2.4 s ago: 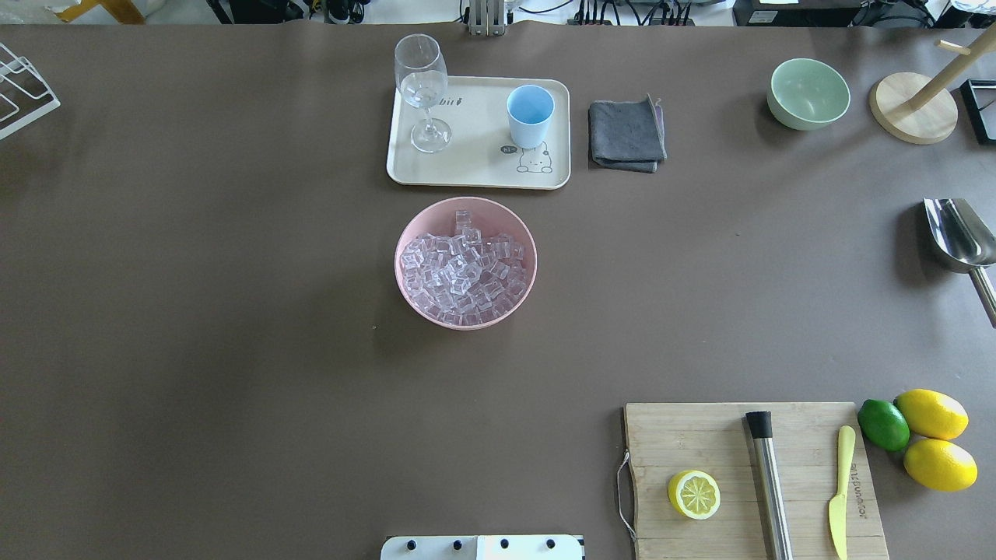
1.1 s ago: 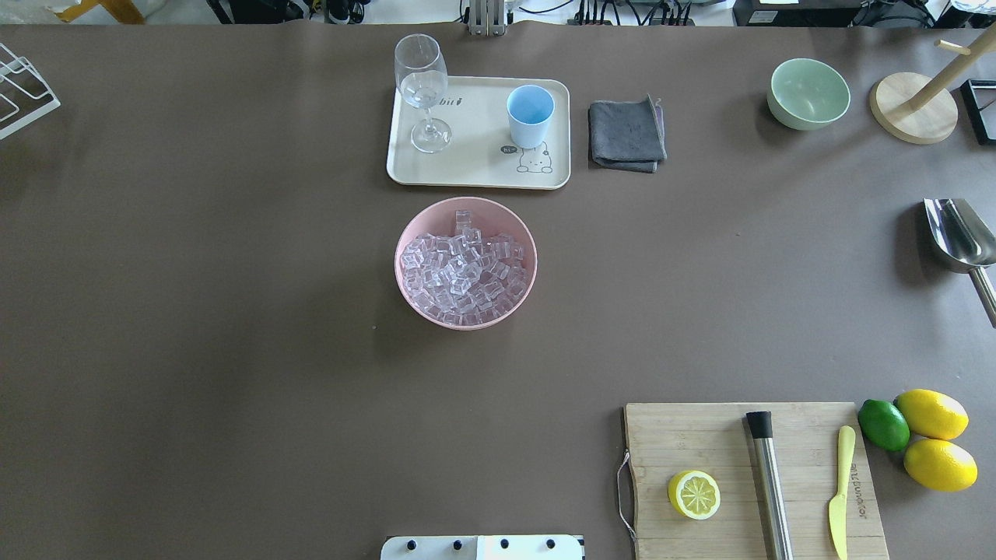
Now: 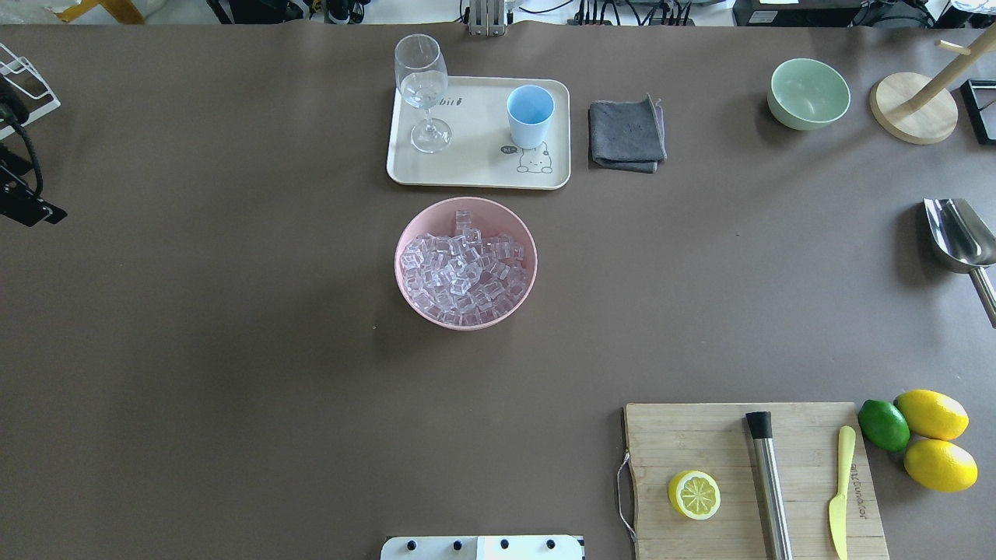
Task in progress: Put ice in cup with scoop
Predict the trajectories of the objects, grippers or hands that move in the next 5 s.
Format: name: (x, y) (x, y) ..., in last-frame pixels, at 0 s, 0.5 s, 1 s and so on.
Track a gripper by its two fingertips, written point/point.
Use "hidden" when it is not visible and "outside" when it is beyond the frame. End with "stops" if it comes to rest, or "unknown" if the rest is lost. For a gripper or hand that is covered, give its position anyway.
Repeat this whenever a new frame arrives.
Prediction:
metal ice scoop: (965, 249) (965, 249) (965, 249) (965, 249) (965, 249) (965, 249) (966, 246) (941, 234) (903, 225) (844, 223) (785, 221)
robot's left gripper: (45, 176)/(71, 220) (168, 195)/(171, 248) (241, 221)/(237, 274) (280, 223)/(272, 277) (342, 243)/(334, 298) (359, 248)/(350, 304) (361, 249)/(356, 304) (374, 251)/(374, 304) (394, 256)/(395, 310) stops
robot's right gripper: outside outside (983, 300)/outside (968, 306)/outside (960, 311)/outside (973, 318)/outside (974, 317)/(988, 317) (962, 319)/(974, 317) (955, 288)/(968, 283) (946, 260)/(957, 250) (884, 255)/(890, 241)

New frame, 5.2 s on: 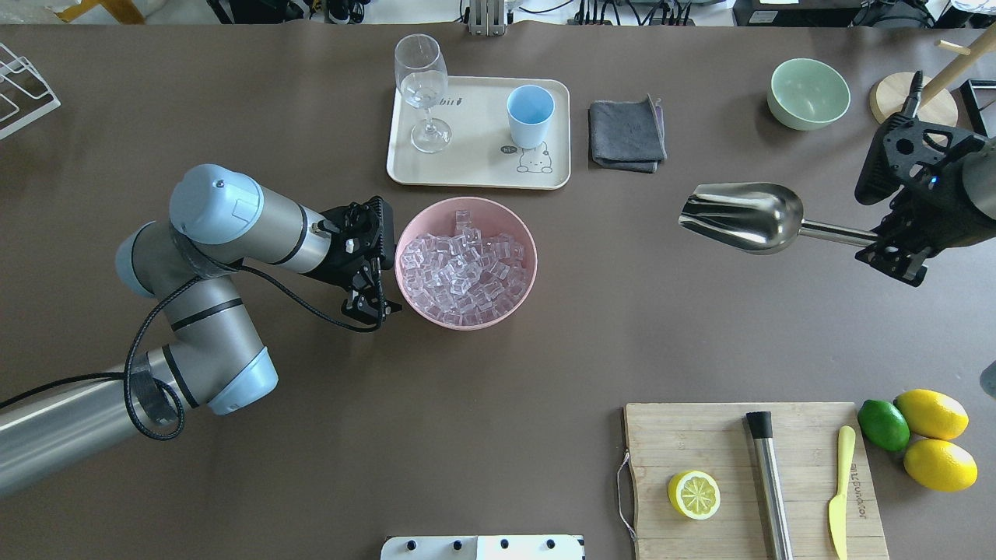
metal ice scoop: (766, 221) (728, 229) (691, 237) (657, 244) hidden hidden hidden hidden hidden hidden (506, 266)
clear ice cube: (416, 282) (416, 282) (416, 282) (416, 282) hidden hidden hidden hidden hidden hidden (393, 287)
robot's right gripper: (860, 259)/(865, 243) (832, 264)/(837, 248) (790, 276)/(794, 259) (747, 267)/(751, 249) (677, 247)/(682, 229) (632, 235)/(635, 217) (621, 237)/(624, 220) (608, 251)/(610, 234) (583, 257)/(586, 241) (581, 262)/(583, 247) (605, 274)/(607, 259)

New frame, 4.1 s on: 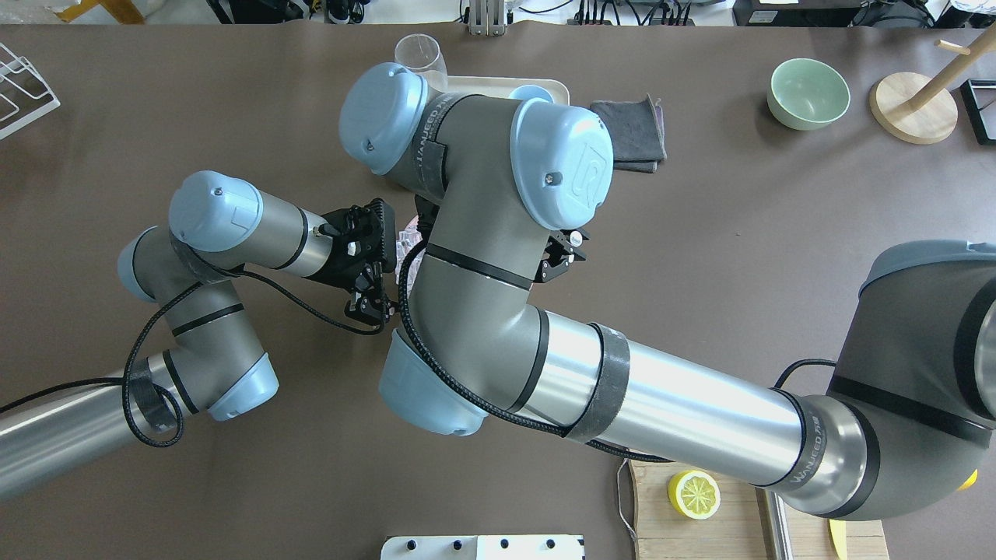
metal ice scoop: hidden hidden (506, 265) (506, 258) (505, 253) (501, 250) (503, 239) (504, 227) (542, 183) (569, 148) (582, 125)
clump of clear ice cubes: hidden hidden (450, 255) (453, 250) (458, 247) (467, 244) (475, 231) (483, 218) (522, 175) (551, 140) (566, 116)
clear ice cube: hidden hidden (394, 294) (397, 327) (400, 350) stops
clear ice cube: hidden hidden (403, 260) (400, 267) (395, 274) (385, 280) stops
robot's left gripper: (398, 255)/(400, 309) (398, 254)/(400, 308) (397, 255)/(399, 309) (396, 255)/(398, 309) (395, 255)/(397, 309) (394, 255)/(397, 308) (393, 255)/(396, 309) (394, 256)/(396, 309) (382, 259)/(383, 313) (357, 249)/(357, 302) (324, 228)/(324, 283)
robot's right gripper: (579, 258)/(582, 242) (585, 264)/(587, 249) (606, 276)/(608, 261) (600, 281)/(603, 267) (591, 292)/(594, 279) (588, 293)/(592, 280) (584, 289)/(589, 276) (580, 289)/(587, 277) (606, 255)/(614, 244) (641, 215)/(651, 206) (650, 188)/(661, 181)

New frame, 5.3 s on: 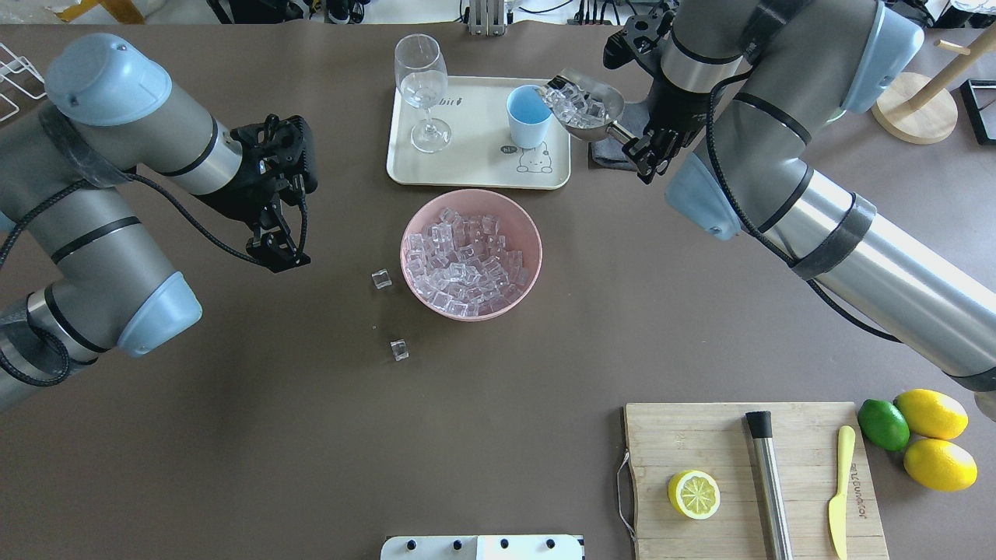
metal ice scoop: (590, 112) (588, 117) (581, 111) (574, 107) (570, 106) hidden hidden (578, 107) (652, 120) (813, 155) (897, 181)
clump of clear ice cubes: (574, 103) (570, 110) (558, 103) (547, 99) (540, 100) (534, 103) (530, 104) stops
robot's left gripper: (301, 209)/(304, 264) (228, 179)/(253, 225) (62, 161)/(105, 188) outside outside outside outside outside outside outside outside
robot's right gripper: (643, 181)/(654, 174) (644, 178)/(654, 170) (638, 157)/(649, 149) (644, 153)/(655, 144) (644, 148)/(655, 139) (641, 144)/(652, 135) (645, 139)/(656, 130) (649, 140)/(660, 131) (724, 171)/(737, 162) (882, 223)/(897, 218) (937, 271)/(952, 270)

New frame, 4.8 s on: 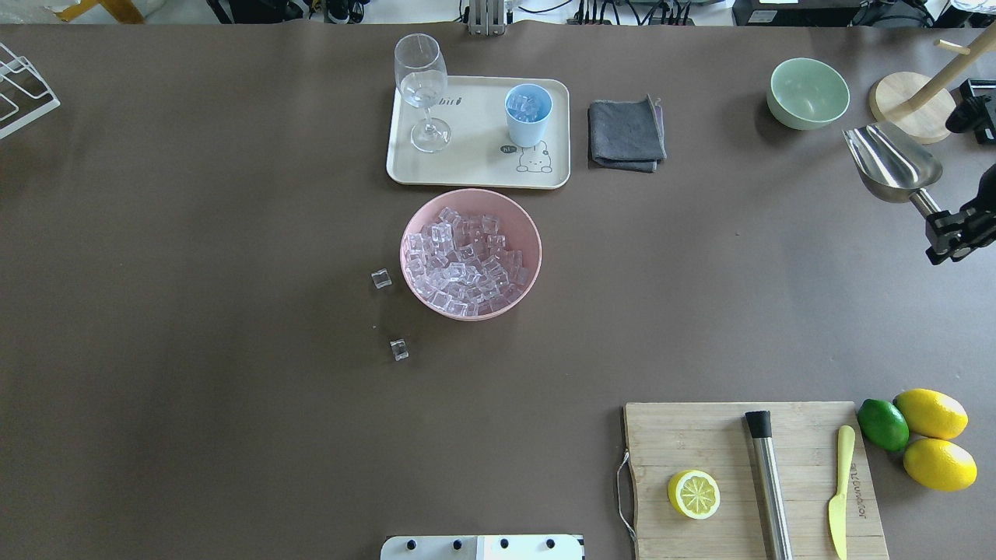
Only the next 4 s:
metal ice scoop: (898, 173) (895, 191) (891, 209) (878, 222) (876, 236) stops
robot's right gripper: (930, 259)/(947, 256) (923, 274)/(938, 274) (898, 289)/(912, 290) (889, 300)/(903, 300) (890, 306)/(908, 305) (901, 298)/(957, 295) outside outside outside

